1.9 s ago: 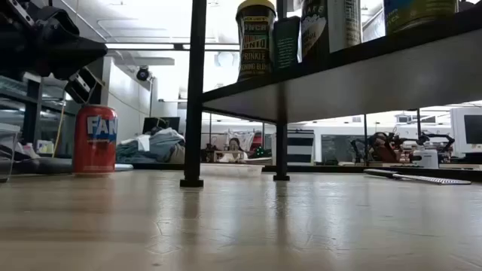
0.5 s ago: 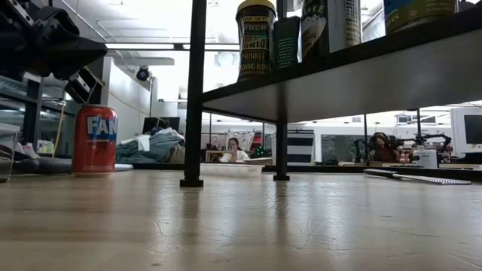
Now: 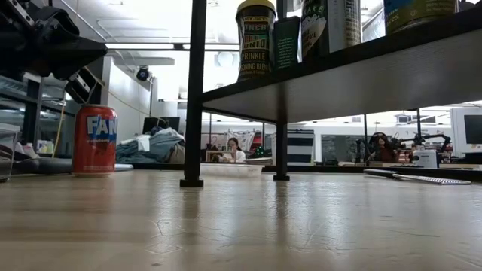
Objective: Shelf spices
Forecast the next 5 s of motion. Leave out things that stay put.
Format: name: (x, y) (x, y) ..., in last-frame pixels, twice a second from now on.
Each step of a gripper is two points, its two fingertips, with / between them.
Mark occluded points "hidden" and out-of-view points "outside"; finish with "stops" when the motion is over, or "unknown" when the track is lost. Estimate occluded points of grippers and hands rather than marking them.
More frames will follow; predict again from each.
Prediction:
yellow-lidded seasoning jar: (255, 42) (255, 42) (255, 42) (255, 42) (255, 42) (255, 42) (255, 42) (255, 42) (264, 48) (258, 58) (253, 67)
small green spice tin: (286, 45) (286, 45) (286, 45) (286, 45) (286, 45) (286, 45) (286, 45) (286, 45) (293, 51) (283, 60) (274, 69)
black and white spice canister: (331, 17) (331, 17) (331, 17) (331, 17) (331, 17) (331, 17) (331, 17) (331, 17) (334, 23) (318, 34) (302, 46)
black-lidded spice jar: (420, 4) (420, 4) (420, 4) (420, 4) (420, 4) (420, 4) (420, 4) (420, 4) (416, 8) (383, 17) (349, 26)
orange taco seasoning packet: hidden hidden hidden hidden hidden hidden hidden hidden (471, 4) (428, 8) (386, 13)
robot's left gripper: (105, 51)/(105, 51) (105, 51)/(105, 51) (105, 51)/(105, 51) (105, 51)/(105, 51) (122, 36)/(122, 36) (128, 49)/(128, 49) outside outside (227, 8)/(227, 8) (223, 32)/(223, 32) (218, 26)/(218, 26)
robot's right gripper: (375, 70)/(375, 70) (375, 70)/(375, 70) (373, 45)/(373, 45) outside outside (446, 3)/(446, 3) (450, 23)/(450, 23) (440, 30)/(440, 30) (449, 27)/(449, 27) (480, 22)/(480, 22) outside

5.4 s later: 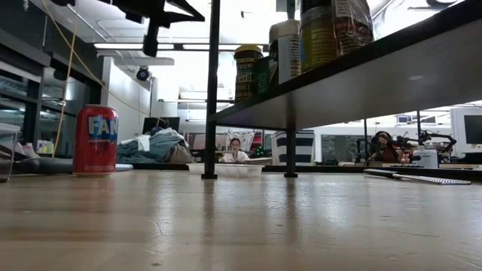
black two-tier shelf rack: (346, 66) (346, 66) (339, 68) (317, 72) (298, 74) (288, 75) stops
yellow-lidded seasoning jar: (248, 75) (248, 75) (238, 77) (216, 85) (204, 90) stops
small green spice tin: (266, 77) (266, 77) (254, 79) (232, 88) (221, 95) (219, 98) (220, 99) stops
black and white spice canister: (288, 55) (288, 55) (277, 59) (254, 71) (243, 82) (243, 87) (243, 88) stops
black-lidded spice jar: (322, 33) (322, 33) (306, 39) (282, 58) (274, 74) (276, 82) (277, 83) (278, 85) (278, 85) (278, 85) (282, 87)
orange taco seasoning packet: (352, 17) (352, 17) (336, 22) (308, 45) (299, 67) (302, 80) (303, 82) (304, 84) stops
robot's left gripper: (204, 19)/(204, 19) (199, 18)/(199, 18) (205, 22)/(205, 22) outside outside outside outside outside outside (180, 3)/(180, 3) (193, 9)/(193, 9)
robot's right gripper: outside outside outside outside (405, 28)/(405, 28) (390, 45)/(390, 45) (387, 45)/(387, 45) (392, 42)/(392, 42) (388, 57)/(388, 57) (382, 55)/(382, 55) (382, 57)/(382, 57)

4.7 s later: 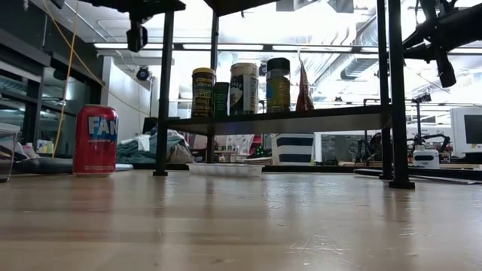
black two-tier shelf rack: (286, 75) (287, 77) (253, 76) (254, 76) (254, 77) (259, 78) (260, 78) (259, 78) (259, 78) (250, 78) (243, 78)
yellow-lidded seasoning jar: (203, 93) (206, 93) (174, 93) (176, 93) (177, 93) (185, 93) (187, 93) (186, 94) (186, 94) (180, 95) (176, 96)
small green spice tin: (221, 99) (225, 100) (194, 99) (196, 99) (198, 99) (205, 101) (206, 101) (206, 101) (206, 101) (199, 102) (194, 103)
black and white spice canister: (244, 90) (249, 90) (220, 87) (222, 89) (224, 90) (232, 93) (234, 93) (234, 93) (233, 93) (225, 94) (219, 95)
black-lidded spice jar: (278, 85) (284, 88) (248, 84) (251, 85) (254, 87) (264, 90) (266, 91) (265, 91) (265, 92) (255, 92) (247, 93)
orange taco seasoning packet: (304, 84) (310, 85) (272, 83) (275, 84) (278, 85) (288, 87) (290, 88) (289, 88) (288, 88) (276, 90) (268, 91)
robot's left gripper: (187, 8)/(187, 8) (193, 10)/(193, 10) (192, 7)/(192, 7) (191, 5)/(191, 5) (191, 8)/(191, 8) (200, 24)/(200, 24) (197, 23)/(200, 13) (195, 53)/(207, 41) (197, 68)/(211, 66) (177, 71)/(192, 73) (176, 72)/(191, 75)
robot's right gripper: (382, 59)/(382, 59) (380, 55)/(380, 55) (367, 70)/(367, 70) (358, 56)/(358, 56) (345, 62)/(345, 62) (346, 52)/(346, 52) (361, 33)/(361, 33) (367, 34)/(367, 34) stops

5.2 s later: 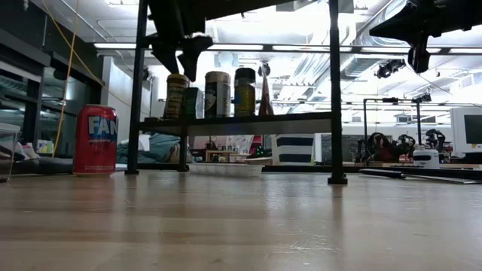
yellow-lidded seasoning jar: (175, 96) (175, 96) (175, 97) (175, 97) (175, 97) (178, 95) (182, 93) (182, 93) (182, 93) (184, 93) (195, 95)
small green spice tin: (192, 103) (191, 103) (193, 103) (197, 103) (200, 103) (202, 103) (202, 103) (202, 103) (202, 103) (203, 104) (209, 105)
black and white spice canister: (217, 95) (216, 95) (217, 95) (220, 95) (222, 96) (223, 96) (223, 96) (223, 96) (223, 96) (224, 97) (230, 99)
black-lidded spice jar: (245, 93) (243, 92) (244, 92) (247, 93) (250, 94) (252, 94) (252, 94) (252, 94) (252, 94) (253, 95) (260, 98)
orange taco seasoning packet: (265, 91) (264, 91) (265, 91) (268, 91) (271, 92) (273, 92) (273, 92) (273, 92) (273, 92) (274, 92) (280, 95)
robot's left gripper: (177, 80)/(191, 83) (178, 81)/(192, 84) (185, 66)/(198, 69) (172, 74)/(181, 79) (173, 80)/(181, 82) (176, 79)/(185, 80) (181, 51)/(188, 48) (184, 31)/(191, 21) outside outside outside
robot's right gripper: (368, 35)/(368, 35) (368, 35)/(368, 35) (366, 38)/(366, 38) (365, 39)/(365, 39) (363, 42)/(363, 42) (363, 42)/(363, 42) (369, 20)/(369, 20) (381, 1)/(381, 1) (338, 13)/(338, 13) (336, 31)/(336, 31) (337, 42)/(337, 42)

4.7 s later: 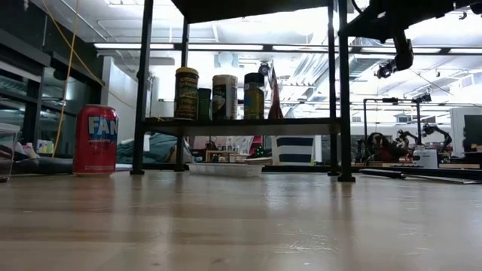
yellow-lidded seasoning jar: (186, 93) (201, 96) (206, 96) (206, 96) (206, 96) (206, 96) (206, 96) (206, 96) (215, 72) (253, 85) (220, 117)
small green spice tin: (203, 104) (212, 106) stops
black and white spice canister: (224, 97) (234, 100) (238, 101) stops
black-lidded spice jar: (254, 96) (264, 100) (268, 102) stops
orange taco seasoning packet: (275, 93) (283, 96) stops
robot's left gripper: outside outside (145, 8)/outside outside outside outside outside outside outside outside (139, 6)/outside
robot's right gripper: (338, 34)/(338, 34) (342, 42)/(342, 42) (312, 17)/(312, 17) (204, 19)/(207, 24) (192, 56)/(211, 61) (196, 69)/(216, 76) (194, 71)/(213, 79) (192, 87)/(209, 92) (203, 52)/(213, 61) (223, 57)/(237, 69) (174, 97)/(188, 105)

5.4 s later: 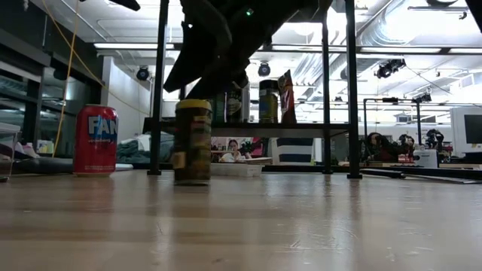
yellow-lidded seasoning jar: (193, 142) (206, 144) stops
orange taco seasoning packet: (287, 97) (287, 97) (287, 97) (287, 97) (288, 97) (297, 82) (302, 66) (286, 115) (286, 131) (295, 136) (306, 139)
robot's left gripper: (141, 9)/outside (141, 9)/outside (149, 10)/outside (159, 8)/outside (162, 9)/outside (167, 2)/outside stops
robot's right gripper: (167, 92)/(187, 104) (211, 54)/(232, 64) (277, 67)/(307, 66) (281, 84)/(304, 85) (286, 87)/(300, 88) (289, 73)/(289, 73) (305, 34)/(305, 34) (281, 90)/(281, 90) (286, 93)/(286, 93) (281, 85)/(289, 96) (276, 54)/(284, 60)

